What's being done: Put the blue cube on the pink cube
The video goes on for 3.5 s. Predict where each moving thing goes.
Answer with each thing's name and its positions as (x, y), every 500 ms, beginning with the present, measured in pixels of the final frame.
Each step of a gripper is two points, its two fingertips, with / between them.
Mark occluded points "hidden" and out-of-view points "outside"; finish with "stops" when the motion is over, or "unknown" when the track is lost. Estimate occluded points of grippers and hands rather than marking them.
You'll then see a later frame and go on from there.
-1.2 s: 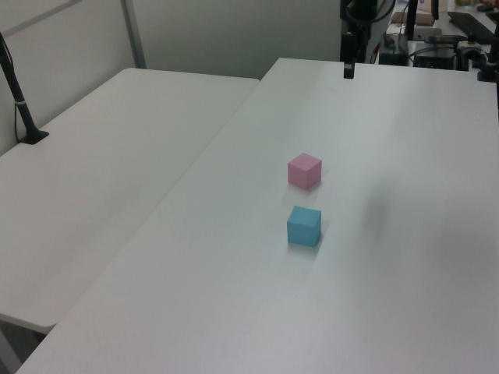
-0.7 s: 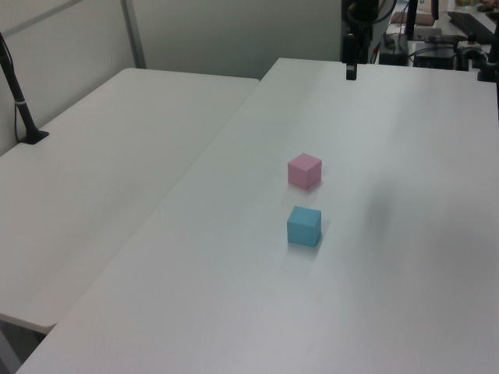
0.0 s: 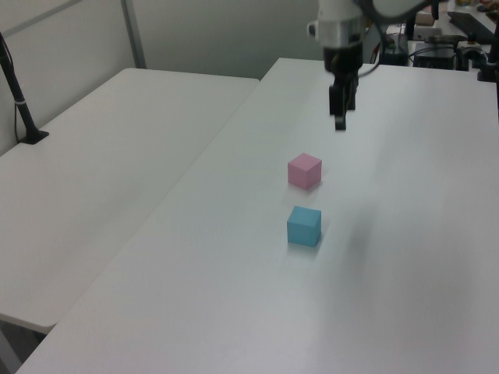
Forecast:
blue cube: (304, 226) (304, 226) (304, 226) (303, 224) (307, 187) (312, 146) (308, 146) (307, 151)
gripper: (351, 112)/(341, 130) (326, 177)/(315, 199) (318, 204)/(307, 227) (315, 214)/(308, 230) (312, 187)/(305, 200) (327, 129)/(322, 139) (318, 137)/(312, 148) (319, 133)/(309, 152)

